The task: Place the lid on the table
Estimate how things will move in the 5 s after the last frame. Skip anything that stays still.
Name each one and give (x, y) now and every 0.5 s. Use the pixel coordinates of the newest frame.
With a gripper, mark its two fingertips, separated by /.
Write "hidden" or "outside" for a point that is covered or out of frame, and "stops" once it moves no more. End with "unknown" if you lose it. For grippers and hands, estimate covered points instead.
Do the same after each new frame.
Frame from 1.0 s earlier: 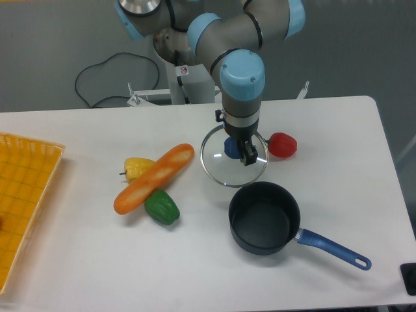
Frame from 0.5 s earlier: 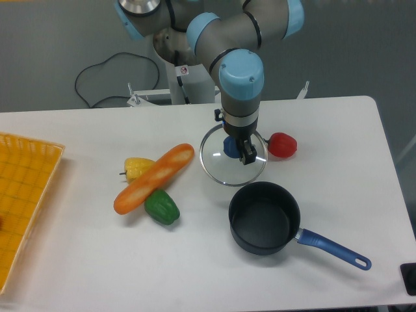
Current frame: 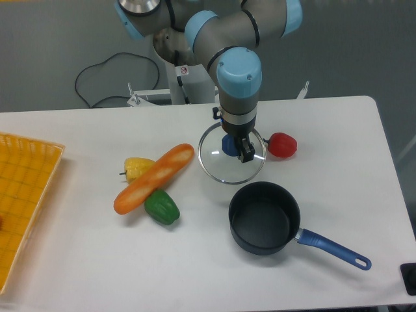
glass lid with blue knob: (232, 153) (222, 152) (218, 152) (216, 154) (218, 158) (219, 161) (221, 163) (222, 165) (220, 168) (221, 172) (221, 173)
gripper: (240, 154)/(234, 140) (231, 154)/(225, 139) (222, 153)/(217, 138) (222, 156)/(217, 142) (226, 162)/(221, 148) (229, 166)/(223, 152) (228, 167)/(222, 153) (230, 168)/(224, 154) (231, 170)/(224, 155) (231, 172)/(222, 152) (230, 173)/(221, 151)

